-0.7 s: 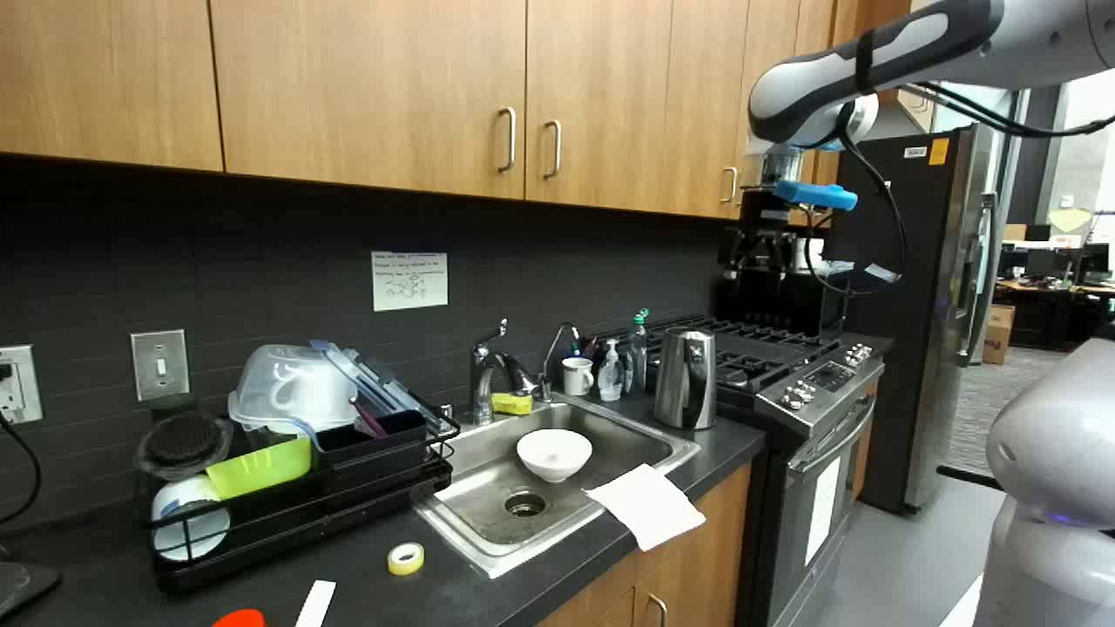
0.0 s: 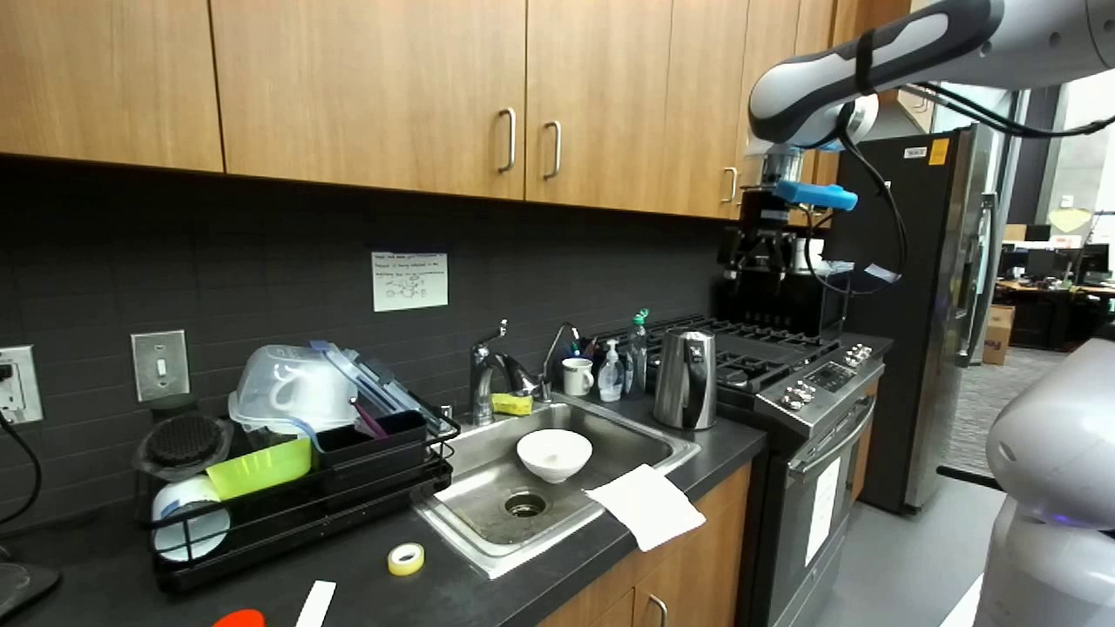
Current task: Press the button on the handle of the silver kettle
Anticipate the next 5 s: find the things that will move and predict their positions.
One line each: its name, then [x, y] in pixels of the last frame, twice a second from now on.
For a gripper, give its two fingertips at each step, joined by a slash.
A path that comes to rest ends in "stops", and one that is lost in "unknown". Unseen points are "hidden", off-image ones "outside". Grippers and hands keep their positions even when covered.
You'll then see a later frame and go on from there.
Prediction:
gripper: [770, 293]/[734, 293] [770, 293]/[734, 293] [745, 290]/[709, 292] [696, 293]/[657, 297] [697, 302]/[654, 306] [709, 338]/[664, 342] [702, 368]/[679, 369] [696, 364]/[696, 364] [699, 356]/[698, 356] [704, 360]/[704, 360] [710, 364]/[709, 364]

